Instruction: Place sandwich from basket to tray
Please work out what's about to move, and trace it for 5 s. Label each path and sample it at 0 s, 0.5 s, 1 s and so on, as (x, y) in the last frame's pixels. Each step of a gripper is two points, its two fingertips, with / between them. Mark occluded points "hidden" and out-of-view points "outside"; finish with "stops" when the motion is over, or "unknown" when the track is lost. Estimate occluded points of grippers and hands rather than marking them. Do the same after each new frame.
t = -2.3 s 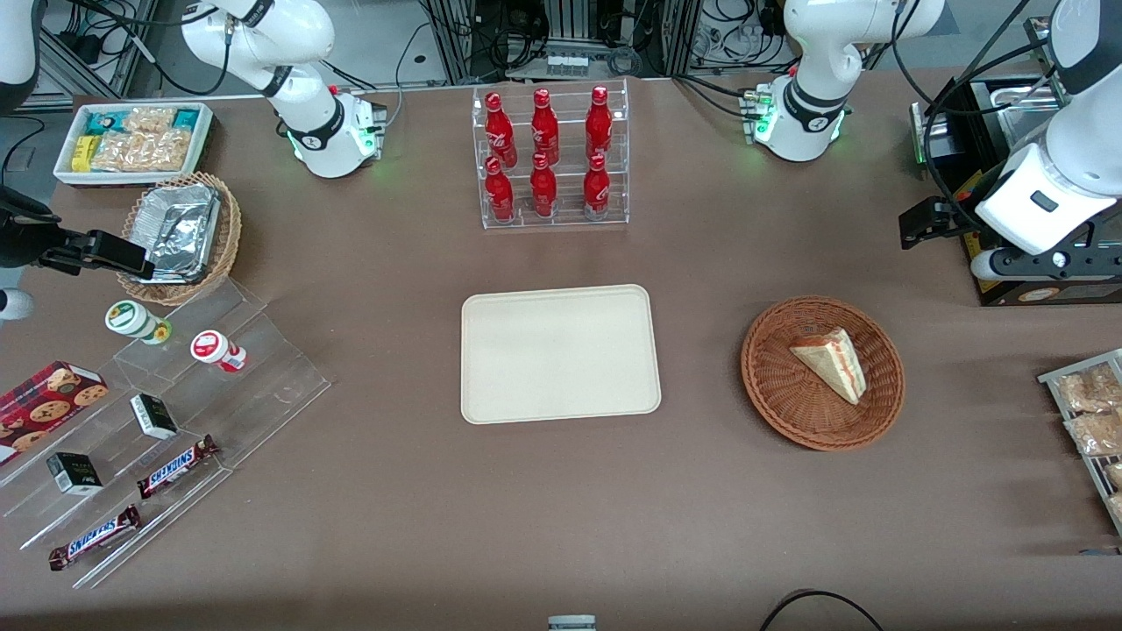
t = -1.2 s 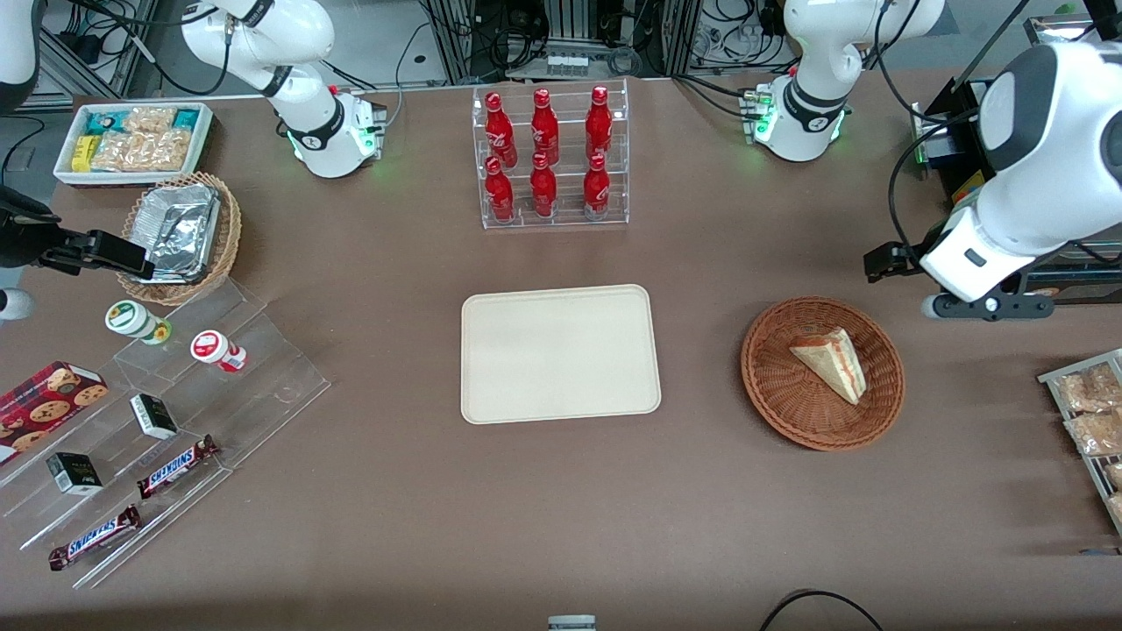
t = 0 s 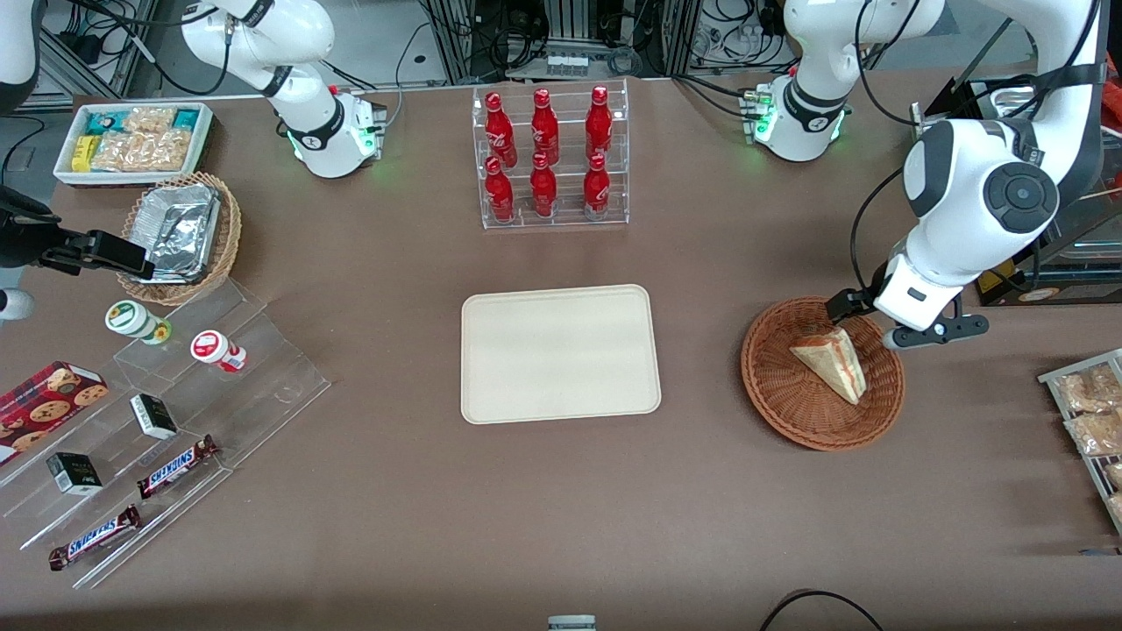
triangular sandwich: (833, 363) (833, 363) (833, 363) (833, 363) (833, 363) (833, 363) (827, 355) (780, 349) (705, 347) (630, 344) (600, 346)
gripper: (836, 320)/(888, 311) (835, 336)/(876, 310) (828, 351)/(864, 320) (822, 360)/(857, 330) (817, 363)/(850, 333) (824, 356)/(839, 341) (830, 342)/(839, 334) (775, 328)/(782, 324) (694, 314)/(702, 312) (627, 316)/(635, 315) (569, 325)/(576, 324)

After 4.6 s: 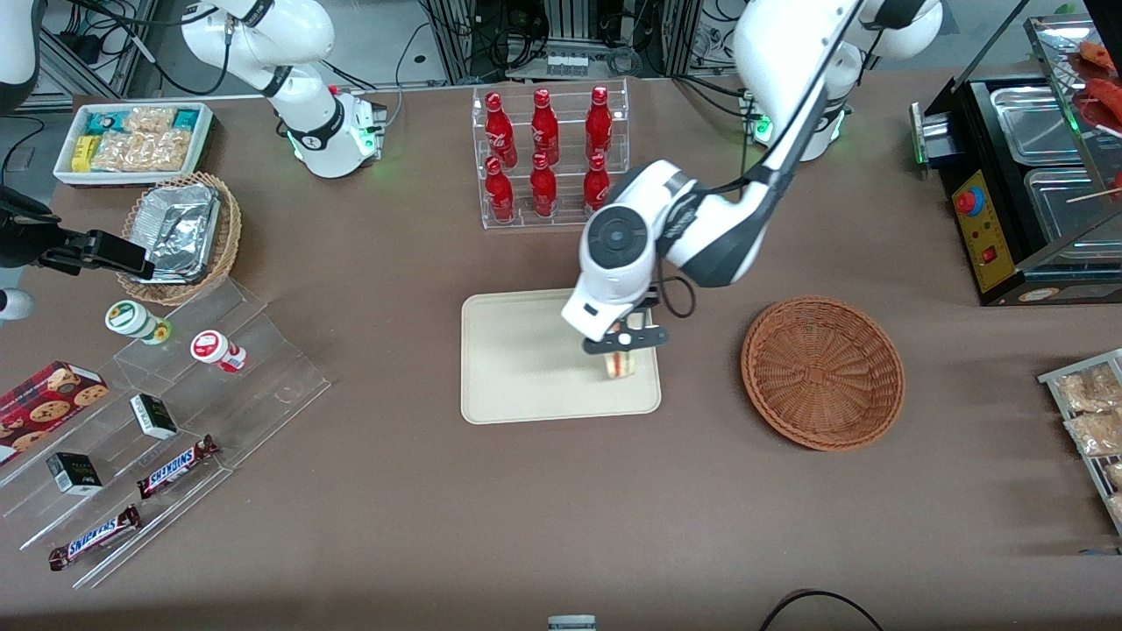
triangular sandwich: (617, 344) (596, 347) (575, 350) (559, 352) stops
gripper: (615, 316)/(622, 314) (564, 326)/(571, 325) (559, 332)/(566, 331) (560, 333)/(567, 332) (548, 334)/(567, 330) (528, 334)/(576, 325) (536, 327)/(586, 318) (596, 331)/(650, 322) (671, 332)/(728, 327) (768, 320)/(829, 322) (850, 289)/(912, 293)

